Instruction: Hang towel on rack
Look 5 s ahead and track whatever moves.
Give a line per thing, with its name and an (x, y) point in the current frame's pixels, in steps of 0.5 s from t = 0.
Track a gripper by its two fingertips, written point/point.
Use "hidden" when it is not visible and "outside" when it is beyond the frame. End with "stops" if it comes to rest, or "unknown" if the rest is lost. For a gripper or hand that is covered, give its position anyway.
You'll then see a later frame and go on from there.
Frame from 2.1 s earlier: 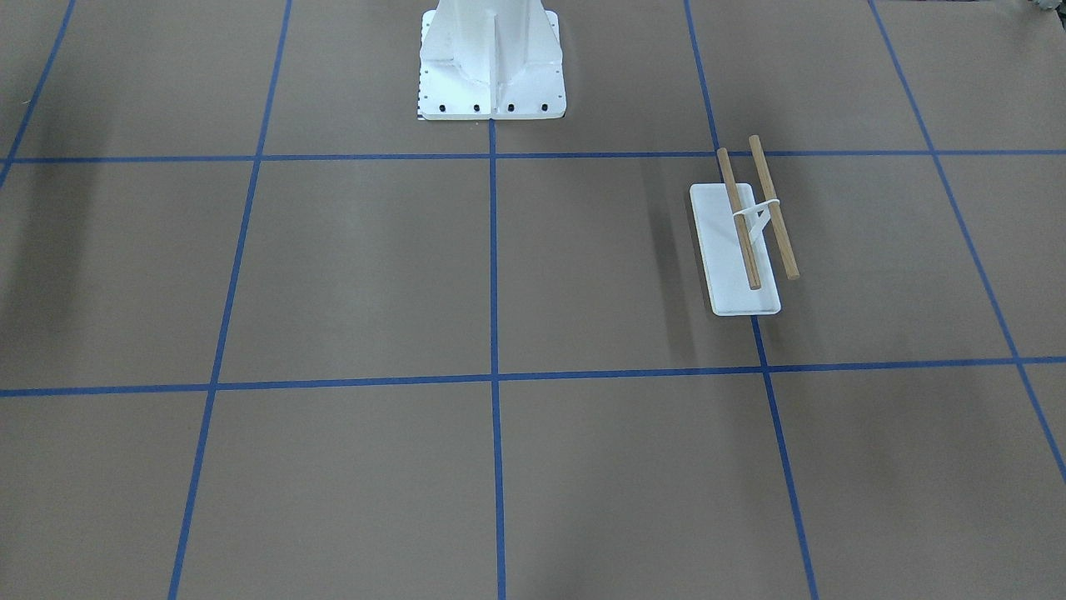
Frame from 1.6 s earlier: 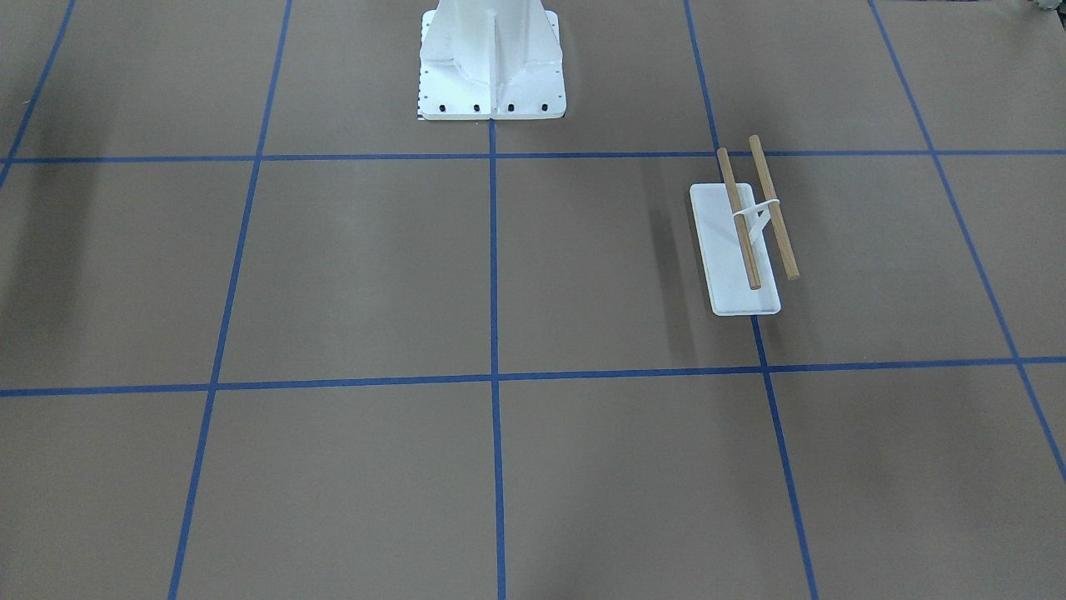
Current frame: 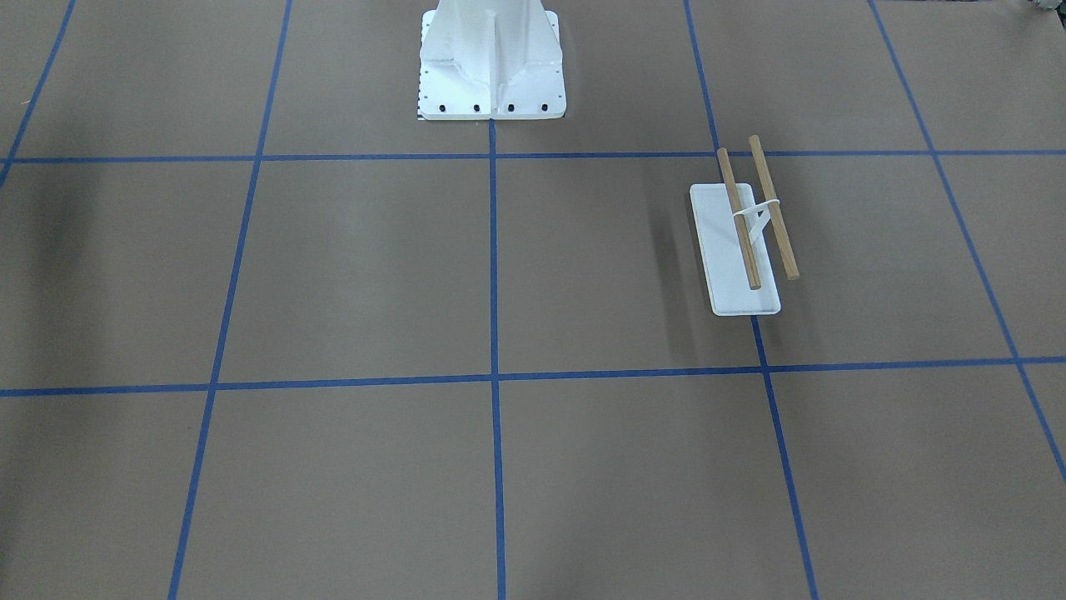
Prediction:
blue towel: hidden hidden hidden hidden hidden hidden hidden hidden (6, 518) (101, 469) (201, 417)
robot's left gripper: outside outside outside outside outside outside outside outside outside outside (1014, 292)/(946, 251)
robot's right gripper: outside outside outside outside outside outside outside outside outside (14, 419)/(13, 420) (153, 389)/(151, 390)

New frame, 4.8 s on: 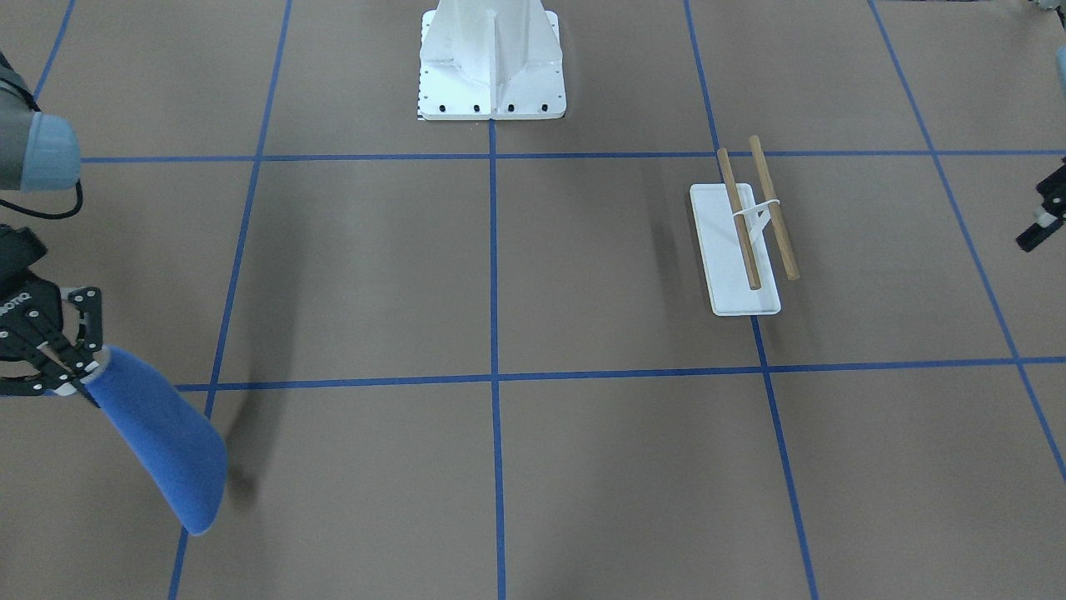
blue towel: (162, 438) (270, 380) (367, 326) (436, 286) (486, 259) (518, 244) (525, 245) (532, 247) (533, 247) (533, 247) (552, 266)
robot's left gripper: outside/(1021, 250) (907, 280)/(855, 251) (790, 268)/(748, 261) (676, 261)/(636, 265) (625, 254)/(585, 260) (595, 249)/(557, 254) (570, 247)/(535, 251) (567, 251)/(537, 255) (551, 255)/(551, 255) stops
robot's right gripper: (106, 401)/(105, 402) (230, 351)/(229, 352) (339, 271)/(339, 272) (425, 229)/(425, 230) (487, 199)/(486, 199) (518, 192)/(518, 193) (532, 194)/(531, 194) (534, 194)/(534, 194) (533, 194)/(533, 194) (532, 194)/(531, 195) (533, 181)/(520, 194)

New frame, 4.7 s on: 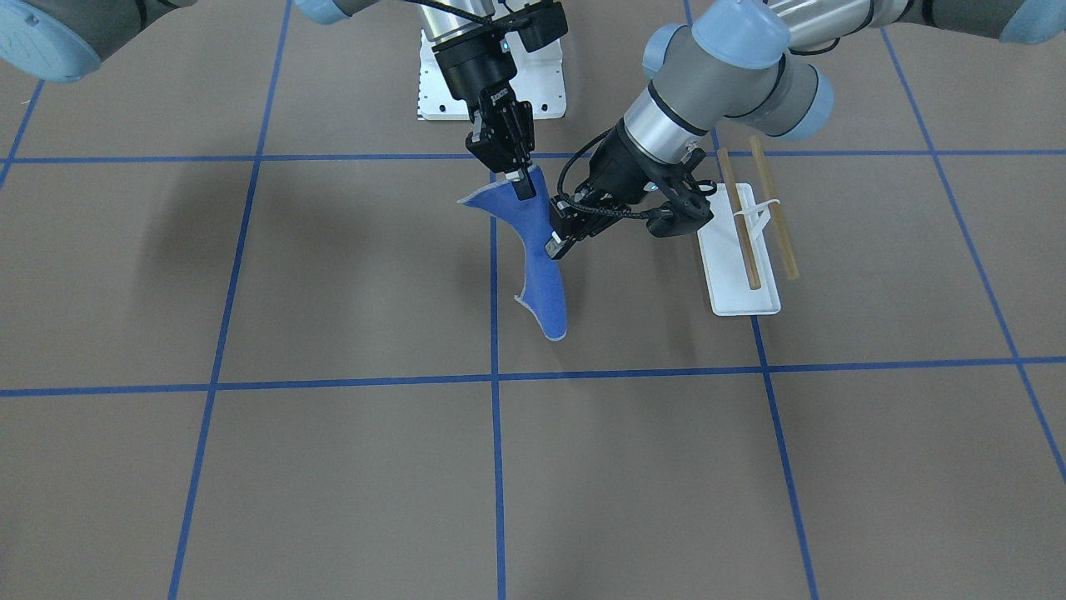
blue towel: (533, 247) (562, 276) (591, 305) (647, 292) (703, 279) (739, 266) (753, 254) (760, 248) stops
robot's left gripper: (551, 254)/(551, 254) (559, 258)/(558, 258) (591, 271)/(591, 271) (648, 264)/(648, 264) (733, 250)/(733, 250) (767, 219)/(766, 219) (797, 211)/(797, 211) (816, 229)/(815, 228) (839, 238)/(807, 220) (942, 249)/(887, 221) outside/(1064, 227)
robot's right gripper: (532, 192)/(531, 193) (533, 173)/(506, 196) (470, 202)/(416, 246) (355, 292)/(281, 340) (216, 367)/(134, 413) (153, 382)/(67, 428) outside outside outside outside outside

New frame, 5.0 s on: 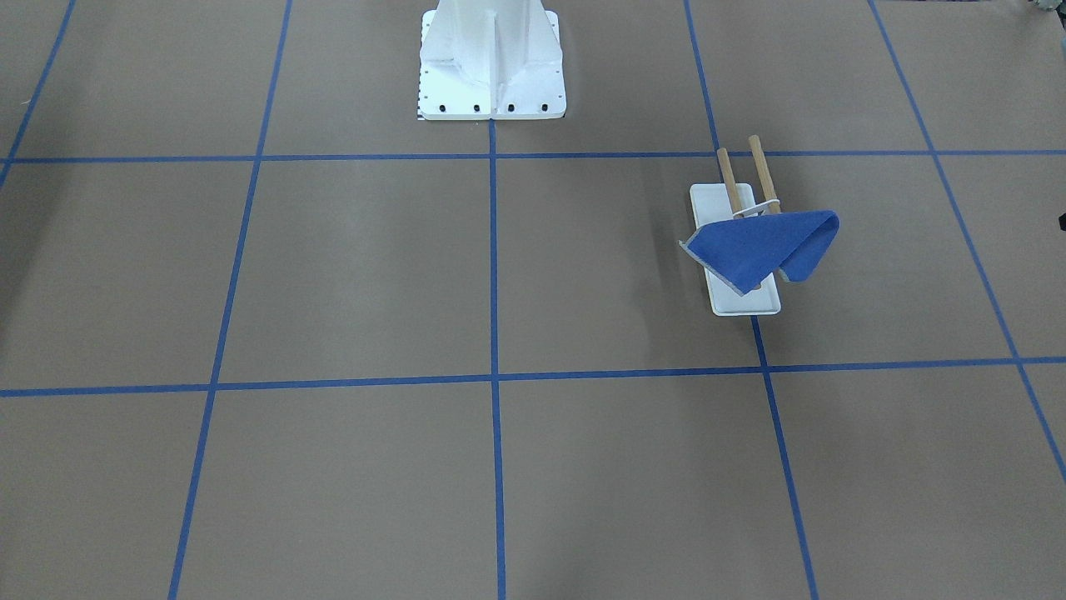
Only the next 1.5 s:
robot's left gripper: outside/(1054, 228) outside outside outside

